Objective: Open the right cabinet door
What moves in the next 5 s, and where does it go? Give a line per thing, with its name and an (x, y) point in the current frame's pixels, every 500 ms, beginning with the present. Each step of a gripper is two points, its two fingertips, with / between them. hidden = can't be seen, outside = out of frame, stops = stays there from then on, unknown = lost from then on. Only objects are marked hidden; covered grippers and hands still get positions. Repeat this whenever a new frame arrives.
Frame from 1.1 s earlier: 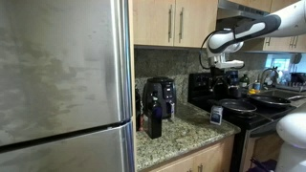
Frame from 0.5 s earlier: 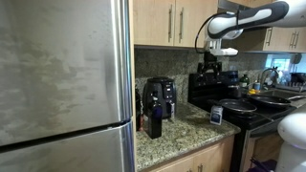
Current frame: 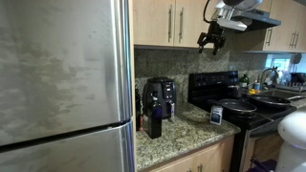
light wooden cabinet door: (195, 23) (195, 23) (195, 23) (195, 23) (195, 23) (195, 23) (196, 23) (198, 23) (201, 23) (205, 23) (205, 23)
gripper: (213, 54)/(201, 53) (203, 29)/(191, 28) (198, 27)/(186, 26) (190, 31)/(178, 30) (192, 29)/(180, 29) (188, 29)/(181, 29) (184, 29)/(182, 29) (189, 28)/(187, 28) (195, 27)/(193, 27) (203, 25)/(201, 25) (202, 26)/(200, 26)

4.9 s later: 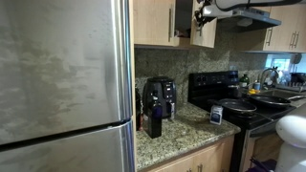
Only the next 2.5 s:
light wooden cabinet door: (204, 23) (208, 23) (214, 23) (217, 23) (230, 23) (239, 22)
gripper: (202, 26)/(200, 26) (209, 25)/(207, 25) (221, 23)/(218, 23) (223, 22)/(220, 22) (250, 14)/(247, 15) outside

